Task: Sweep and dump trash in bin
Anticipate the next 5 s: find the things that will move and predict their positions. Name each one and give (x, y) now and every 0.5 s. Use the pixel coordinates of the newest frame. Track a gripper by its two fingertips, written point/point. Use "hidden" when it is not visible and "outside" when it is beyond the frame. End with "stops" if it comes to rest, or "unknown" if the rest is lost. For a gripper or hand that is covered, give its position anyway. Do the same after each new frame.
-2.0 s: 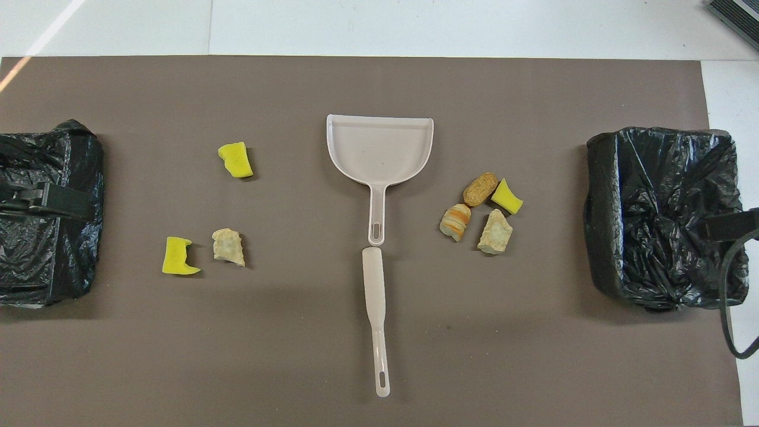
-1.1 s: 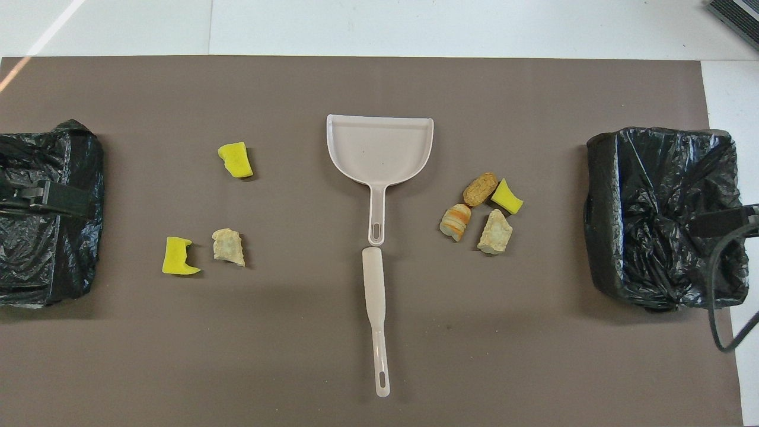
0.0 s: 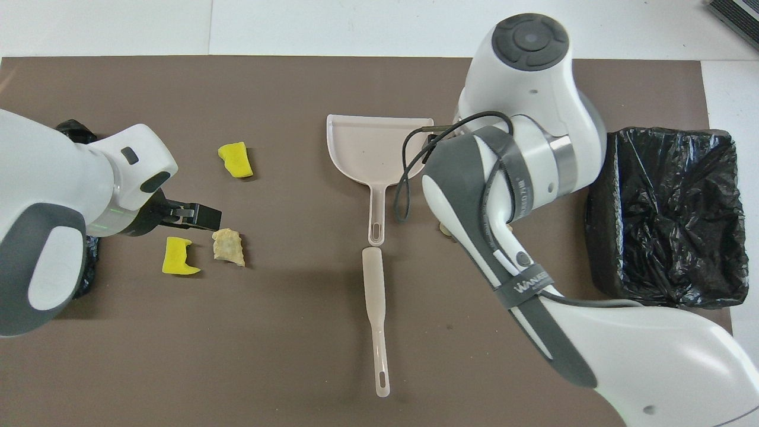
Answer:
beige dustpan: (379, 164) (379, 164) (379, 164) (386, 157) (404, 141) (437, 118) (451, 135) (456, 177) (413, 202) (381, 217) (360, 235)
beige hand brush: (376, 318) (376, 318) (376, 318) (376, 318) (376, 318) (376, 318) (370, 313) (315, 271) (234, 228) (168, 209) (150, 194)
robot's left gripper: (221, 227)/(168, 222) (278, 278)/(230, 268) (345, 314)/(301, 303) (389, 337)/(345, 327) (402, 347)/(360, 339) (390, 347)/(364, 343) (377, 343)/(364, 342) (318, 290)/(304, 293) (221, 241)/(207, 247) (152, 230)/(138, 233) (169, 207)/(156, 206)
robot's right gripper: (472, 169)/(424, 170) (411, 189)/(367, 186) (393, 204)/(354, 202) (382, 207)/(368, 205) (412, 178)/(398, 176) (486, 174)/(471, 180) (514, 182)/(506, 195) (522, 191)/(518, 206) (456, 216)/(452, 231) (433, 234)/(429, 248) (420, 244)/(417, 258)

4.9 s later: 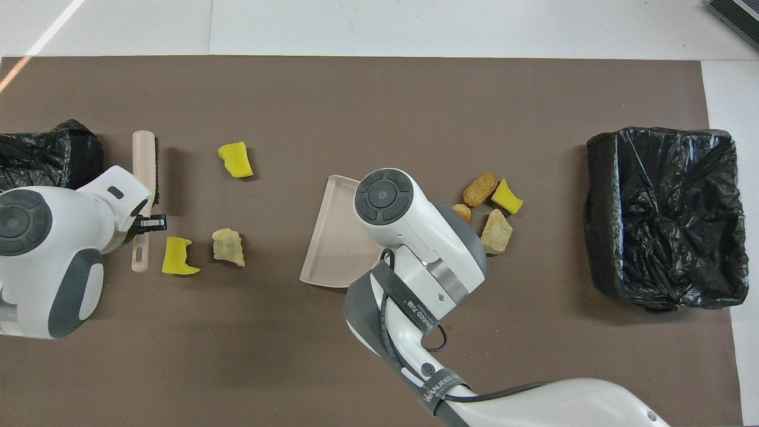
beige dustpan: (359, 235) (361, 236) (364, 237) (364, 237) (364, 238) (364, 242) (365, 245) stops
beige hand brush: (144, 199) (177, 183) (267, 196) (308, 239) (282, 268) (266, 271) (243, 274) (221, 277) (211, 279) (320, 280) (346, 281)
yellow sponge chunk: (236, 160) (241, 164) (291, 199) (336, 234) (338, 251) (338, 255) (338, 259) (337, 262) (337, 266) (355, 271) (369, 272)
L-shaped yellow sponge piece: (179, 256) (179, 256) hidden hidden hidden hidden hidden hidden (230, 237) (341, 235) (368, 242)
pale bread chunk with brown crust: (229, 247) (229, 247) (229, 247) hidden hidden hidden hidden hidden (255, 239) (352, 233) hidden
robot's left gripper: (159, 215)/(145, 216) (190, 187)/(178, 184) (265, 223)/(254, 218) (302, 272)/(291, 267) (284, 295)/(270, 295) (213, 298)/(198, 301) (141, 314)/(126, 320) (188, 315)/(175, 319) (264, 295)/(252, 297) (326, 305)/(314, 305) (353, 309)/(340, 309)

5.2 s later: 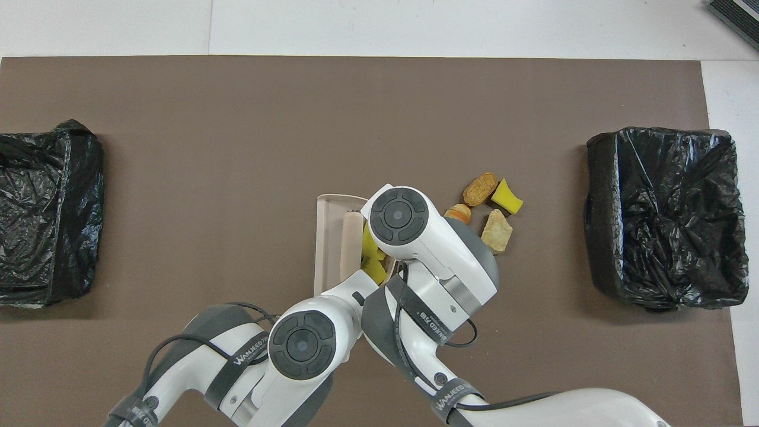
beige dustpan: (365, 250) (370, 244) (449, 229) (569, 209) (689, 188) (748, 198) (758, 216) (758, 205) (758, 195) (758, 195) (758, 178)
beige hand brush: (349, 280) (302, 259) (302, 271) (327, 302) (352, 332) (356, 338) stops
yellow sponge chunk: (372, 272) (368, 271) (442, 260) (557, 244) (672, 227) (734, 236) (746, 250) (742, 239) (745, 228) hidden (685, 210)
L-shaped yellow sponge piece: (371, 243) (373, 236) (454, 222) (578, 203) (703, 185) (754, 194) (740, 205) (676, 209) (685, 202) (686, 202) (691, 204)
pale bread chunk with brown crust: hidden (376, 232) (454, 222) (574, 205) (694, 188) (745, 194) (733, 203) (692, 207) (701, 214) stops
robot's left gripper: (347, 307)/(335, 307) (306, 279)/(293, 281) (289, 279)/(275, 281) (340, 324)/(327, 326) (363, 359)/(351, 361) (366, 371)/(354, 373) (363, 367)/(349, 370) (353, 314)/(310, 331) (309, 265)/(263, 277) (265, 219)/(215, 220) (194, 187)/(140, 184)
robot's right gripper: (423, 241)/(423, 256) (427, 238)/(427, 253) (488, 219)/(485, 235) (612, 200)/(607, 216) outside outside outside outside outside outside outside

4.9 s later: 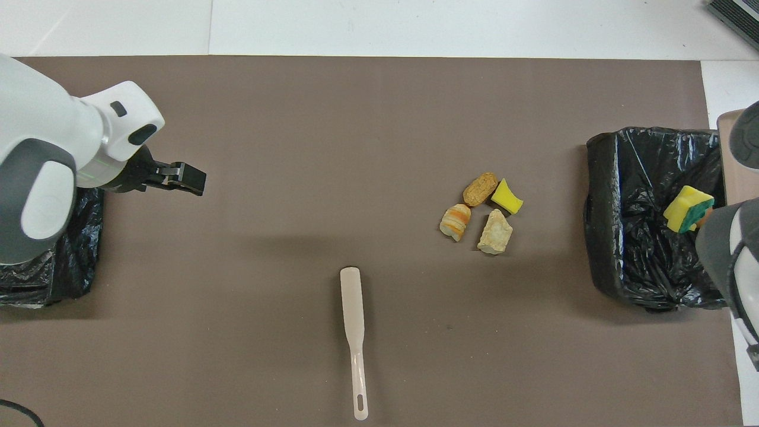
beige dustpan: (758, 179) (749, 164) (645, 129) (491, 147) (411, 157) (366, 168) (355, 168) (349, 171) stops
robot's left gripper: (205, 189)/(152, 185) (149, 189)/(93, 187) (133, 195)/(73, 194) (124, 195)/(61, 192) (125, 195)/(61, 192) (135, 199)/(70, 193) (126, 207)/(58, 198) (126, 207)/(60, 198) (143, 192)/(80, 181) (216, 178)/(164, 165) (315, 181)/(269, 167)
robot's right gripper: outside outside (694, 197)/(672, 207) (529, 216)/(511, 220) (423, 213)/(407, 214) (371, 229)/(356, 230) (364, 221)/(348, 222) (361, 222)/(340, 223) (383, 233)/(336, 236) (365, 312)/(316, 317) (386, 360)/(342, 365)

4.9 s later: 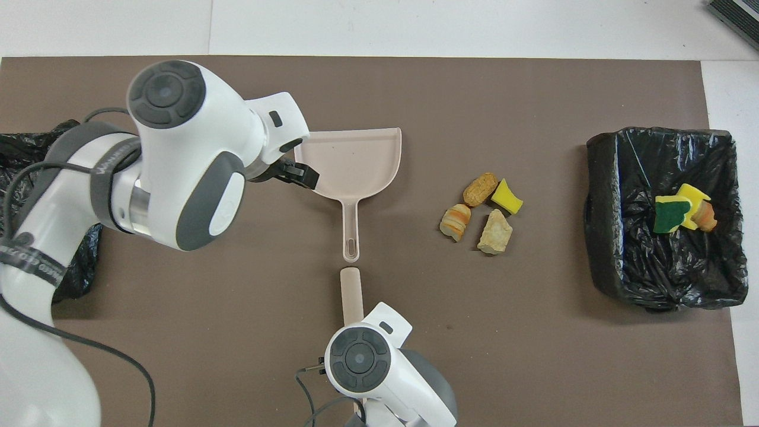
beige dustpan: (349, 177) (349, 177) (349, 177) (349, 177) (345, 175) (334, 169) (324, 163) (332, 202) (350, 255) (356, 257) (369, 245)
beige hand brush: (355, 340) (355, 340) (355, 340) (366, 328) (431, 296) (541, 232) (544, 225) (507, 234) (447, 253) (428, 258) (453, 253)
brown oval nugget: (480, 189) (480, 189) (480, 189) (480, 189) (480, 189) (480, 189) (480, 189) (457, 191) (418, 195) (408, 188) (411, 171)
small yellow sponge wedge: (506, 197) (506, 197) (506, 197) (506, 197) (506, 197) (506, 197) (506, 197) (476, 206) (423, 218) (404, 222) (424, 210)
orange striped croissant piece: (455, 222) (455, 222) (455, 222) (455, 222) (455, 222) (455, 222) (455, 222) (439, 230) (403, 243) (386, 248) (377, 247)
pale bread chunk: (496, 232) (496, 232) (496, 232) (496, 232) (496, 232) (496, 232) (496, 232) (471, 244) (426, 261) (405, 267) (404, 259)
robot's left gripper: (306, 180)/(260, 165) (359, 206)/(315, 199) (363, 222)/(339, 220) (359, 224)/(339, 223) (357, 227)/(342, 226) (322, 218)/(307, 214) (280, 212)/(269, 200) (279, 240)/(276, 225) (289, 275)/(287, 259) (304, 273)/(301, 258) (312, 266)/(308, 251)
robot's right gripper: (385, 357)/(340, 362) (380, 378)/(337, 385) (367, 380)/(355, 382) (389, 365)/(376, 366) (466, 332)/(452, 332) (570, 267)/(556, 270) (549, 264)/(537, 268) (491, 289)/(479, 291) (451, 296)/(439, 295) (415, 305)/(404, 304) (450, 305)/(437, 305)

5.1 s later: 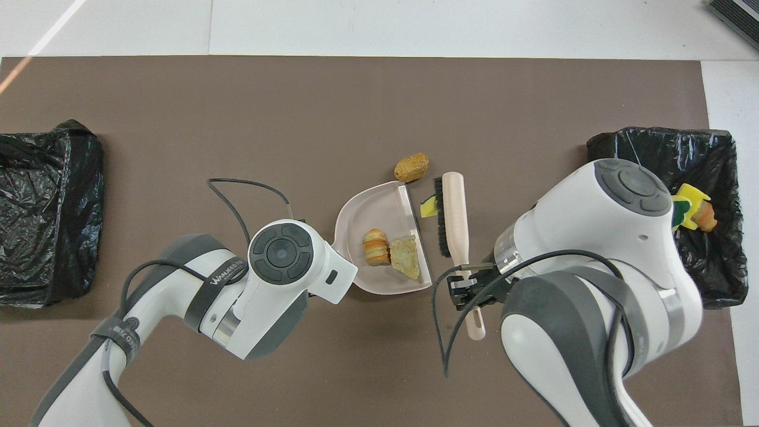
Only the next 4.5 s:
beige dustpan: (371, 242) (367, 237) (349, 239) (335, 225) (332, 218) (330, 216) (328, 215) (322, 211) (325, 210) (335, 205)
beige hand brush: (460, 251) (502, 218) (479, 190) (432, 207) (426, 219) (468, 202) (474, 184) (469, 155) (410, 191) (392, 199)
brown oval nugget: (412, 167) (399, 156) (391, 147) (391, 147) (391, 147) (391, 147) (391, 147) (391, 147) (345, 173) (339, 176)
small yellow sponge wedge: (431, 206) (466, 175) (453, 152) (434, 151) (405, 172) (406, 171) (406, 171) (406, 171) (385, 197) (375, 206)
orange striped croissant piece: (376, 247) (370, 241) (351, 244) (338, 230) (335, 223) (333, 221) (331, 220) (325, 216) (328, 215) (333, 213)
pale bread chunk: (404, 256) (400, 248) (382, 247) (369, 230) (366, 222) (365, 220) (362, 217) stops
robot's left gripper: (311, 265)/(308, 250) (306, 261)/(302, 246) (289, 269)/(283, 254) (276, 259)/(269, 245) (277, 254)/(269, 240) (275, 253)/(268, 239) (266, 246)/(259, 233) (263, 242)/(257, 229) (269, 239)/(263, 225) (286, 230)/(280, 216)
robot's right gripper: (474, 302)/(461, 303) (521, 256)/(508, 259) (490, 225)/(478, 229) (440, 256)/(429, 256) (443, 265)/(431, 264) (495, 237)/(483, 243) (505, 183)/(497, 192) (476, 184)/(467, 192) (418, 229)/(408, 235) (413, 237)/(401, 240)

